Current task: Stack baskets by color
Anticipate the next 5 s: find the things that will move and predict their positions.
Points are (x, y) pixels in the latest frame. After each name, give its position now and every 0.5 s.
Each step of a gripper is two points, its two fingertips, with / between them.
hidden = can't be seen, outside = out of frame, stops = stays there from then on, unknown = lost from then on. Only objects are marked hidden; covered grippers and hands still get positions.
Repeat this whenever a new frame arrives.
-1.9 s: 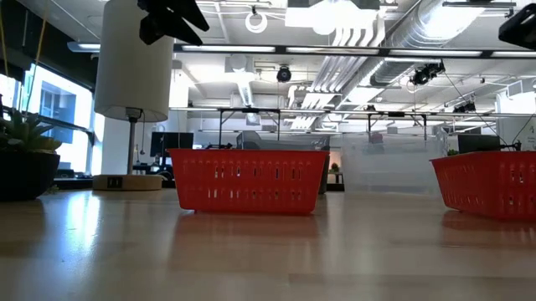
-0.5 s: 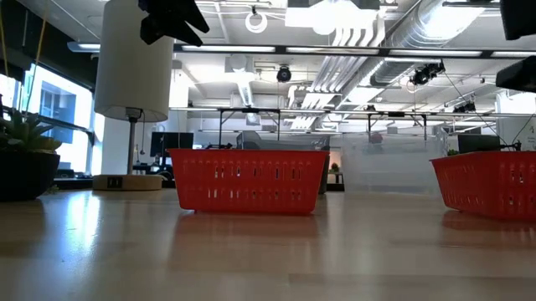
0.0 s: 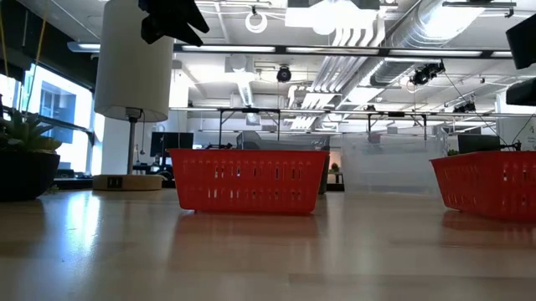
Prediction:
red plastic basket: hidden hidden (513, 45) (507, 51) (500, 59) (493, 66) (496, 92) (496, 116) (496, 131) (494, 176) (494, 176)
robot's left gripper: (202, 45)/(207, 34) (202, 45)/(207, 34) (202, 45)/(207, 34) (197, 49)/(201, 39) (197, 50)/(201, 39) (196, 50)/(201, 40) (193, 52)/(197, 43) (193, 53)/(197, 43) (192, 54)/(196, 44) (192, 54)/(196, 44) (200, 49)/(201, 37)
robot's right gripper: outside outside (533, 59)/(533, 59) (463, 73)/(463, 73) (453, 46)/(453, 46) (462, 72)/(462, 72) (466, 105)/(466, 105) (463, 126)/(463, 126) (464, 133)/(464, 133) (459, 130)/(451, 135) (430, 98)/(423, 104)

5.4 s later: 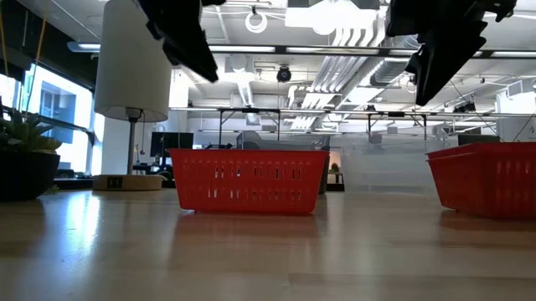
red plastic basket: (248, 181) (248, 181) (248, 181) (248, 180) (252, 174) (279, 147) (307, 120) (318, 112) (317, 117) (317, 121) (328, 132)
robot's left gripper: (215, 79)/(215, 71) (233, 119)/(232, 117) (231, 145)/(231, 146) (229, 160)/(229, 162) (225, 182)/(225, 185) (234, 173)/(234, 173) (273, 110)/(273, 110) (275, 109)/(275, 109) (273, 114)/(273, 114) (278, 111)/(279, 111) (279, 110)/(286, 110)
robot's right gripper: (426, 97)/(421, 104) (419, 93)/(414, 100) (420, 92)/(414, 99) (419, 92)/(413, 99) (418, 91)/(413, 99) (393, 69)/(392, 80) (375, 71)/(378, 80) (351, 63)/(354, 71) (343, 105)/(348, 109) (347, 111)/(347, 111) (351, 114)/(351, 114)

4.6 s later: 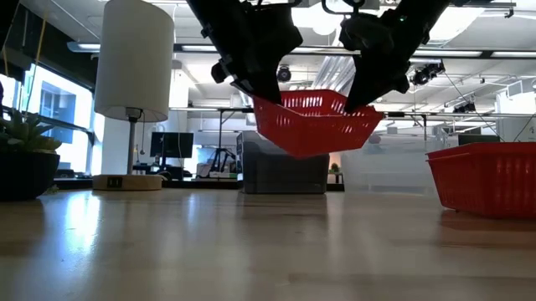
red plastic basket: (317, 122) (331, 134) (346, 137) (377, 118) (412, 94) (445, 77) (465, 92) (486, 106) (496, 112) (493, 130) (494, 157)
robot's left gripper: (278, 111)/(280, 111) (281, 112)/(288, 112) (283, 98)/(290, 97) (275, 83)/(281, 80) (270, 86)/(275, 85) (264, 90)/(268, 89) (263, 87)/(264, 87) (262, 87)/(264, 87) stops
robot's right gripper: (347, 111)/(347, 112) (355, 117)/(355, 117) (368, 121)/(368, 121) (391, 93)/(391, 93) (441, 80)/(441, 80) (480, 65)/(480, 65) (527, 77)/(527, 77) outside outside outside outside

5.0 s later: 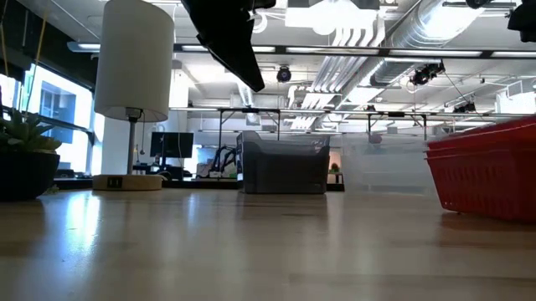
robot's left gripper: (259, 90)/(261, 89) (259, 90)/(261, 89) (252, 61)/(253, 56) (238, 37)/(240, 30) (228, 38)/(229, 31) (228, 38)/(229, 31) (228, 38)/(229, 32) (228, 38)/(229, 31) (226, 39)/(228, 32) (241, 58)/(246, 51) (249, 94)/(255, 90)
robot's right gripper: outside outside (470, 95)/(480, 98) (430, 114)/(438, 114) (413, 132)/(421, 132) (420, 148)/(428, 146) (429, 147)/(436, 144) (431, 144)/(437, 140) (388, 142)/(394, 141) (350, 116)/(356, 118) (338, 80)/(344, 82)

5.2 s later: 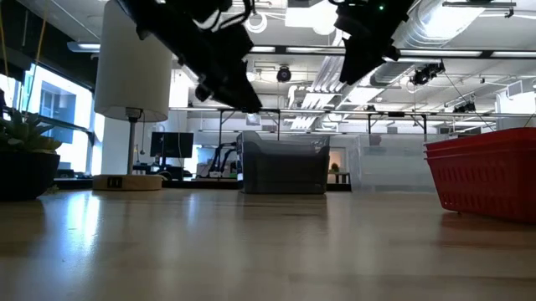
red plastic basket: (494, 165) (494, 165) (494, 165) (494, 165) (494, 165) (494, 165) (494, 165) (488, 166) (476, 169) (451, 171) (438, 171)
red plastic basket: (494, 186) (494, 186) (494, 186) (494, 186) (494, 186) (494, 186) (494, 186) (488, 185) (476, 184) (451, 182) (438, 181)
red plastic basket: (494, 176) (494, 176) (494, 176) (494, 176) (494, 176) (494, 176) (494, 176) (488, 176) (476, 176) (451, 176) (438, 176)
robot's left gripper: (251, 110)/(257, 107) (253, 148)/(260, 149) (247, 152)/(254, 153) (250, 141)/(257, 141) (253, 93)/(260, 90) (252, 86)/(258, 82) (252, 86)/(258, 82) (252, 86)/(258, 81) (252, 86)/(258, 82) (250, 88)/(256, 85) (248, 90)/(254, 87)
robot's right gripper: (341, 82)/(347, 84) (343, 83)/(349, 85) (347, 85)/(353, 87) (375, 91)/(380, 94) (439, 64)/(437, 73) outside outside outside outside (477, 166)/(480, 170) (443, 162)/(449, 167)

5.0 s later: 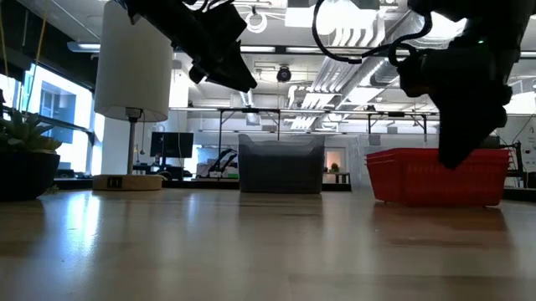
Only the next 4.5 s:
robot's left gripper: (248, 90)/(254, 87) (248, 91)/(254, 88) (241, 72)/(246, 67) (212, 80)/(215, 72) (182, 113)/(182, 105) (161, 102)/(156, 92) (152, 79)/(143, 70) (149, 71)/(139, 61) (150, 79)/(141, 73) (149, 83)/(140, 77)
robot's right gripper: (443, 162)/(449, 167) (426, 163)/(432, 167) (406, 123)/(407, 131) (384, 86)/(382, 90) (406, 66)/(404, 73) (427, 35)/(423, 46) (440, 36)/(435, 46) (428, 49)/(421, 60) (426, 62)/(419, 72) (426, 62)/(419, 72)

